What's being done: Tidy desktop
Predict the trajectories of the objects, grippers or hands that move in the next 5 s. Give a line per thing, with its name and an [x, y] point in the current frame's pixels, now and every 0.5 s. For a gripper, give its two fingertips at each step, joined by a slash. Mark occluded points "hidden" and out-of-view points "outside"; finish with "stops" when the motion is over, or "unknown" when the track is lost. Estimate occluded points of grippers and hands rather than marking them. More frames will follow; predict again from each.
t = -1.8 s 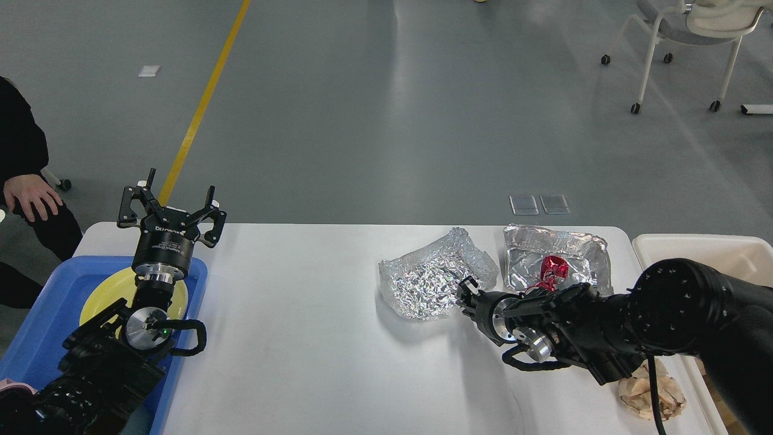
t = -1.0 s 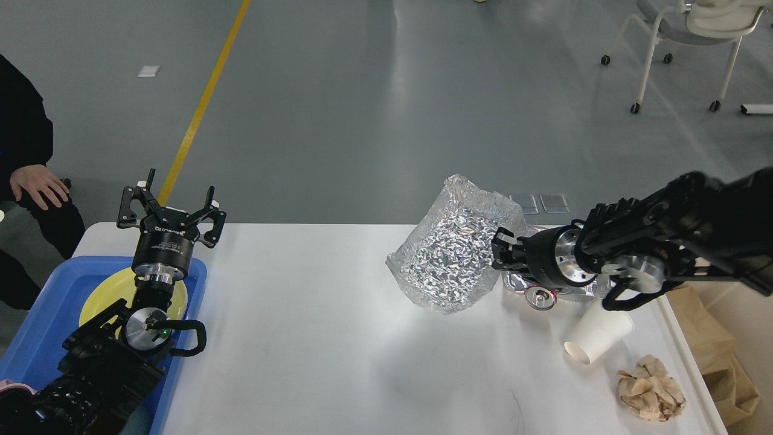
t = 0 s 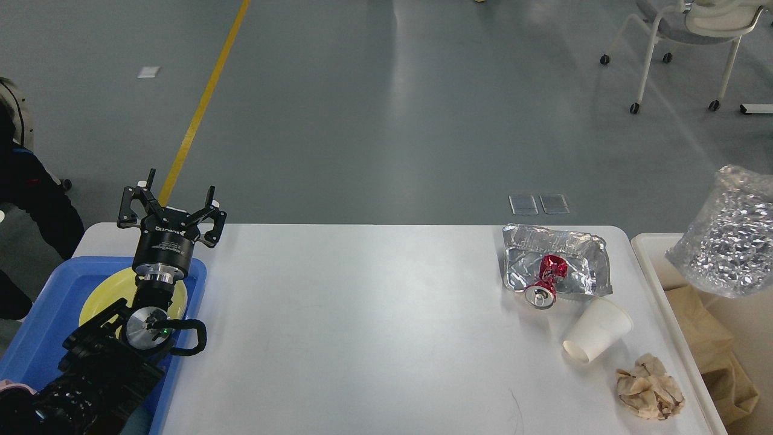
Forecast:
crumpled foil sheet: [728, 232] [708, 310] [698, 320] [697, 321] [697, 321] [697, 321] hidden hidden hidden hidden [697, 321]
aluminium foil tray: [557, 261] [557, 261] [557, 261] [557, 261] [557, 261] [556, 261] [555, 261] [554, 260] [550, 257] [548, 253] [537, 235]
crushed red can: [547, 282] [547, 282] [547, 282] [547, 282] [547, 282] [547, 282] [546, 282] [546, 281] [545, 278] [541, 274] [549, 259]
white paper cup: [598, 332] [598, 332] [598, 332] [598, 332] [598, 332] [594, 332] [585, 331] [587, 334] [615, 348] [626, 352] [627, 352]
robot's right gripper: outside [745, 308]/outside [726, 227]/[772, 256] [560, 174]/[603, 204] [538, 272]/[588, 297] [613, 262]/[639, 305] [582, 267]/[588, 313] [580, 260]/[578, 303] [574, 285]/[574, 285] [569, 282]/[569, 282] [584, 263]/[584, 263]

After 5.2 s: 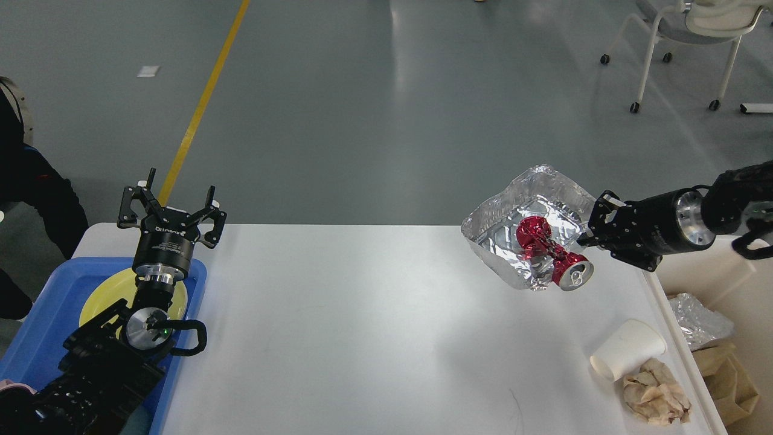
aluminium foil tray: [531, 227] [530, 285] [638, 291] [726, 308] [728, 359] [729, 400] stops
crushed red can: [553, 253] [565, 333] [641, 335] [704, 342] hidden hidden hidden hidden hidden hidden hidden
white paper cup: [627, 352] [627, 352] [627, 352] [627, 352] [627, 352] [627, 352] [627, 352] [627, 352] [626, 338] [629, 313] [634, 310]
robot's right gripper: [581, 243]/[581, 243] [562, 275]/[562, 275] [728, 290]/[728, 290] [771, 328]/[771, 328] [767, 336]/outside [695, 223]/[724, 266] [547, 265]/[601, 289] [598, 300]/[652, 329] [601, 317]/[642, 352] [600, 324]/[641, 360] [615, 305]/[655, 340]

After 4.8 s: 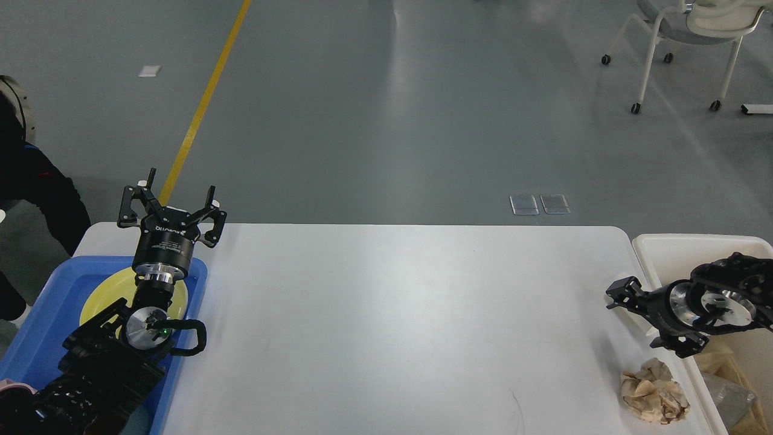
white paper cup: [636, 309] [628, 311] [635, 320] [635, 315] [611, 258] [604, 255] [649, 301] [693, 347] [711, 365] stops
robot's right gripper: [610, 309]/[651, 344] [628, 297]/[667, 332] [626, 321]/[626, 321] [623, 315]/[623, 315] [611, 283]/[611, 283] [565, 265]/[565, 265] [729, 274]/[729, 274] [741, 305]/outside [714, 300]/[752, 341] [571, 223]/[616, 255] [578, 295]/[635, 323]

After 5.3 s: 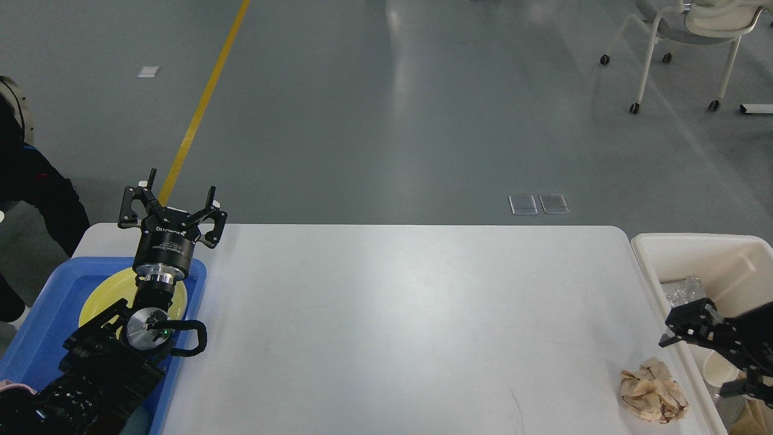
crumpled brown paper ball: [655, 393] [655, 393] [655, 393] [648, 381] [641, 369] [633, 336] [605, 273] hidden [771, 324] hidden hidden
robot's right gripper: [657, 340]/[712, 381] [677, 360]/[726, 409] [641, 353]/[683, 396] [653, 397]/[666, 411] [647, 409]/[647, 409] [636, 346]/[636, 346] [595, 265]/[595, 265] [768, 249]/[768, 249] outside [741, 222]/outside [607, 125]/[586, 171]

